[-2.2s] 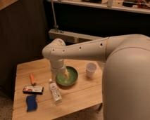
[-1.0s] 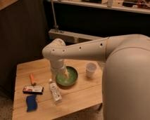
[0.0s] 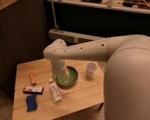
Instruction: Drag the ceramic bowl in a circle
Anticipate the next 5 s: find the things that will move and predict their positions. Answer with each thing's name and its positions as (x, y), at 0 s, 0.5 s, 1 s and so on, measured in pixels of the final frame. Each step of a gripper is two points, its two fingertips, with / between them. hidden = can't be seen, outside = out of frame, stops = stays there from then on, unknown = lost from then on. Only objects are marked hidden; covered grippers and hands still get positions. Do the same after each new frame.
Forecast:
green ceramic bowl: (67, 76) (67, 76) (67, 76) (67, 76) (67, 76) (67, 76) (67, 76) (67, 76) (67, 76) (66, 76) (63, 76)
robot's right gripper: (53, 78)/(68, 77) (64, 71)/(78, 72) (73, 68)/(84, 71) (71, 68)/(82, 71) (69, 69)/(80, 70) (69, 70)/(80, 71) (68, 71)/(79, 71) (70, 73)/(79, 73) (70, 73)/(79, 73) (70, 74)/(78, 74) (72, 73)/(73, 73)

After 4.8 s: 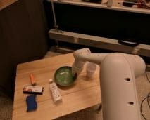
green ceramic bowl: (65, 76) (60, 74) (57, 74) (59, 78) (61, 82) (63, 86) (55, 87) (52, 80) (59, 74) (66, 77) (66, 83)
white plastic bottle: (55, 92) (55, 92) (54, 92) (52, 94) (50, 95) (48, 96) (40, 98) (39, 99) stops
black and white box: (33, 90) (33, 90) (33, 90) (33, 90) (33, 90) (33, 90) (27, 90) (26, 90) stops
robot's right gripper: (72, 74)/(76, 74) (68, 71)/(69, 71) (68, 71)/(69, 71) (73, 73)/(74, 73) (75, 76)/(76, 76) (73, 82)/(74, 82) (64, 80)/(65, 80) (62, 74)/(63, 74) (68, 70)/(69, 70) (77, 74)/(78, 74) (78, 80)/(79, 79)

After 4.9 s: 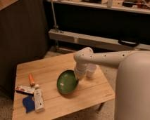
green ceramic bowl: (67, 82) (62, 88) (54, 85) (51, 78) (57, 76) (64, 79) (67, 86) (61, 89) (55, 83) (52, 78) (61, 76)
robot's right gripper: (78, 78)/(79, 78) (72, 83)/(73, 83) (63, 80)/(64, 79) (60, 72)/(61, 72) (67, 71)/(68, 71) (78, 72)/(79, 72) (77, 81)/(78, 81) (69, 85)/(69, 85) (61, 78)/(62, 78) (61, 71)/(61, 71) (69, 71)/(70, 71)

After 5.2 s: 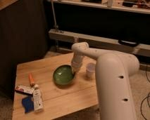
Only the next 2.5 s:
green ceramic bowl: (64, 75) (71, 79) (67, 87) (59, 90) (52, 86) (53, 79)
robot's right gripper: (74, 72)/(75, 72) (81, 77)/(81, 77) (77, 83)/(78, 83) (69, 84)/(70, 84) (61, 79)/(62, 79) (62, 73)/(63, 73)

